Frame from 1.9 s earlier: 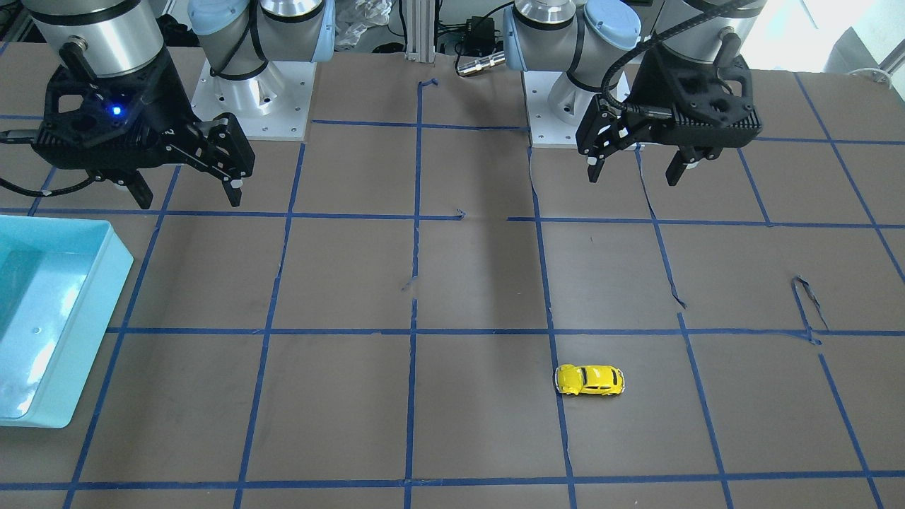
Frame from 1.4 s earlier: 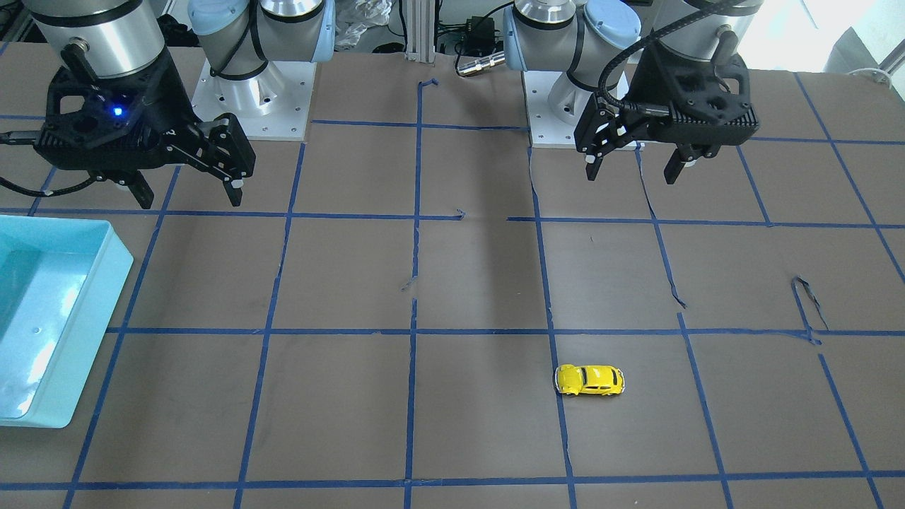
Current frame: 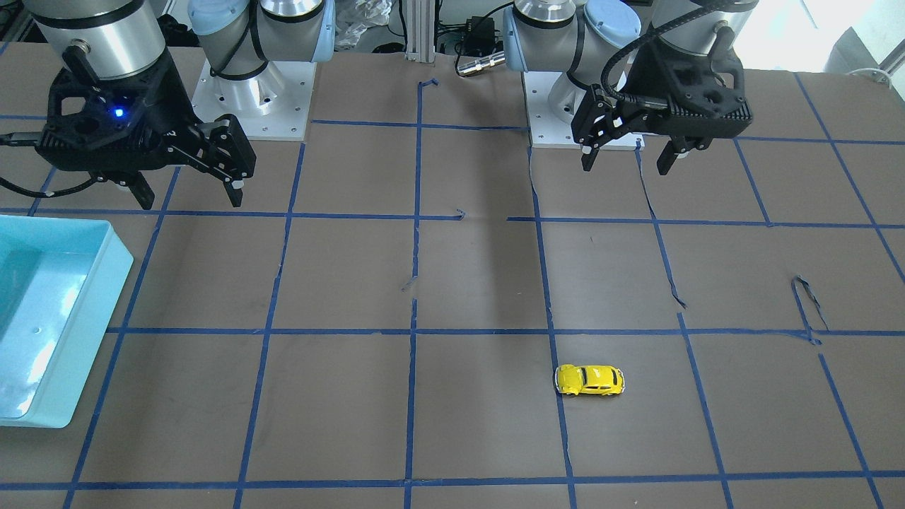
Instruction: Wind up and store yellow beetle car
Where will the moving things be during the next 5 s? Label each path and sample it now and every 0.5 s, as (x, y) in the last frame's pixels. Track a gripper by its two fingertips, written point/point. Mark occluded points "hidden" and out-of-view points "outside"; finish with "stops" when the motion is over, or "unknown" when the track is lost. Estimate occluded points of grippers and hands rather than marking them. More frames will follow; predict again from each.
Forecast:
robot's left gripper: (656, 170)/(587, 167) (662, 173)/(592, 170) (664, 176)/(594, 172) (664, 186)/(593, 179) (661, 207)/(591, 192) (642, 282)/(588, 244) (615, 347)/(589, 295) (625, 387)/(607, 335) (614, 399)/(600, 348) (604, 405)/(595, 355) (599, 406)/(589, 357)

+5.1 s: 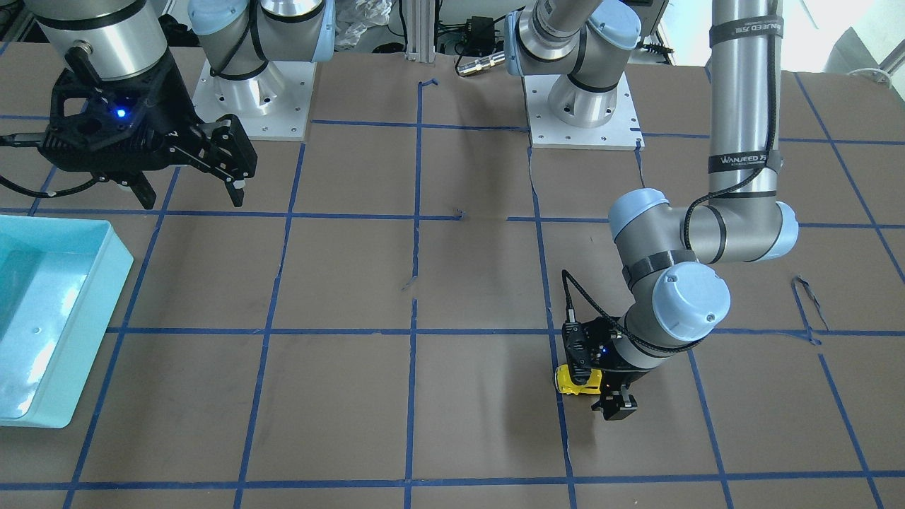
yellow beetle toy car: (590, 380) (590, 381) (591, 382) (591, 383) (592, 382) (606, 381) (621, 380) (639, 380) (658, 379) (665, 377) (672, 375)
robot's left gripper: (597, 406)/(587, 358) (594, 403)/(584, 359) (594, 400)/(585, 362) (592, 394)/(587, 370) (593, 393)/(588, 369) (600, 391)/(595, 367) (619, 392)/(614, 368) (641, 392)/(636, 368) (658, 390)/(652, 367) (661, 387)/(656, 364) (668, 386)/(663, 363)

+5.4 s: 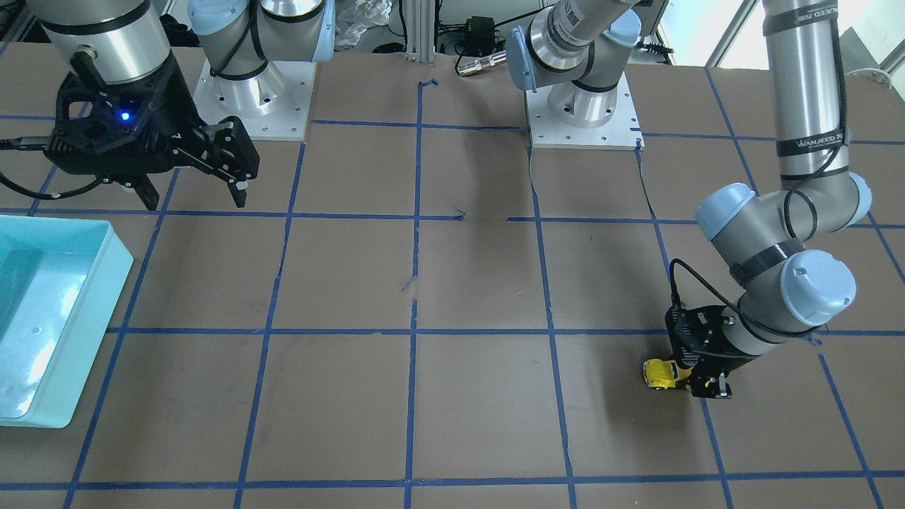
yellow beetle toy car: (677, 373) (556, 370) (433, 366) (275, 361) (165, 358) (136, 358) stops
robot's left gripper: (679, 385)/(673, 362) (684, 391)/(673, 351) (682, 392)/(669, 351) (653, 374)/(629, 332) (664, 313)/(621, 270) (701, 255)/(637, 231) (649, 211)/(582, 204) (659, 197)/(588, 195) (677, 191)/(604, 189) (683, 187)/(609, 185) (683, 184)/(609, 183)
robot's right gripper: (239, 201)/(159, 203) (239, 201)/(159, 203) (239, 201)/(159, 203) (240, 201)/(160, 203) (240, 200)/(160, 203) (239, 203)/(159, 206) (232, 225)/(154, 227) (247, 255)/(176, 264) (263, 270)/(206, 302) (213, 283)/(182, 334) (152, 300)/(134, 352)

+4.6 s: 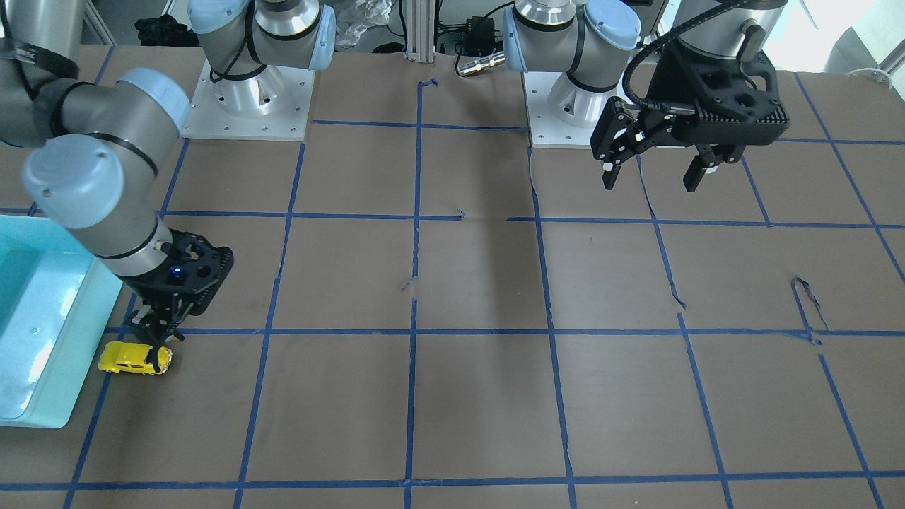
yellow beetle toy car: (136, 358) (136, 358) (136, 358) (136, 358) (134, 358) (122, 357) (99, 349) (76, 340) (52, 328) (29, 313) (8, 299)
robot's right gripper: (204, 284)/(175, 335) (150, 303)/(132, 356) (141, 319)/(128, 371) (142, 323)/(131, 372) (145, 333)/(137, 369) (134, 342)/(126, 368) (128, 340)/(116, 368) (105, 328)/(92, 356) (35, 315)/(19, 342) outside (15, 288)/(2, 314)

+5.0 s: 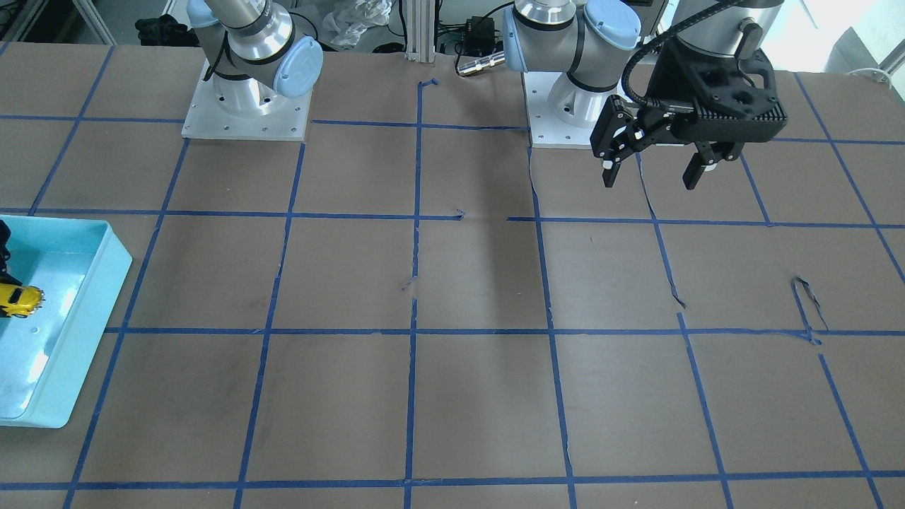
yellow beetle toy car: (7, 298) (16, 302) (25, 306) (31, 310) stops
robot's right gripper: (13, 288)/outside (34, 298)/(23, 323) (38, 298)/(28, 322) (38, 295)/(26, 324) (37, 282)/(16, 332) (15, 272)/outside outside outside outside (133, 145)/(56, 189) (234, 153)/(150, 172)

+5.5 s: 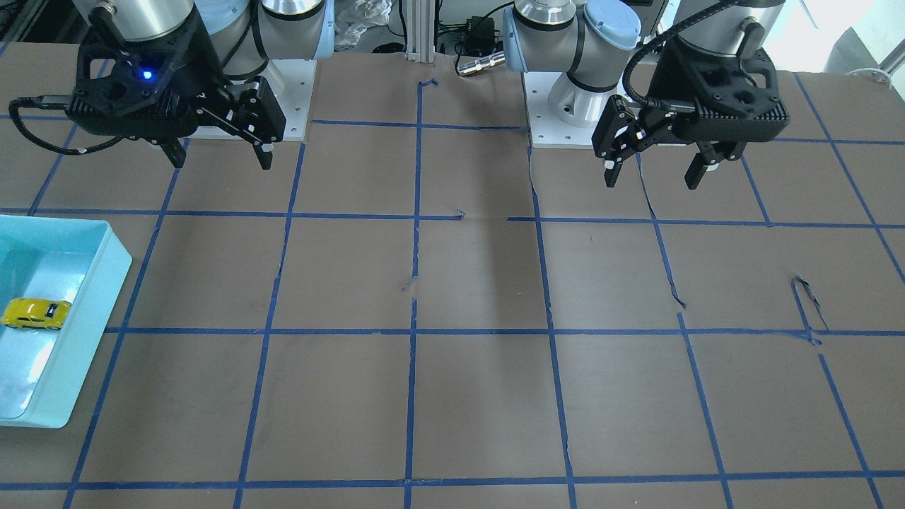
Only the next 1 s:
robot's right gripper: (264, 163)/(185, 162) (262, 180)/(183, 177) (259, 190)/(180, 186)

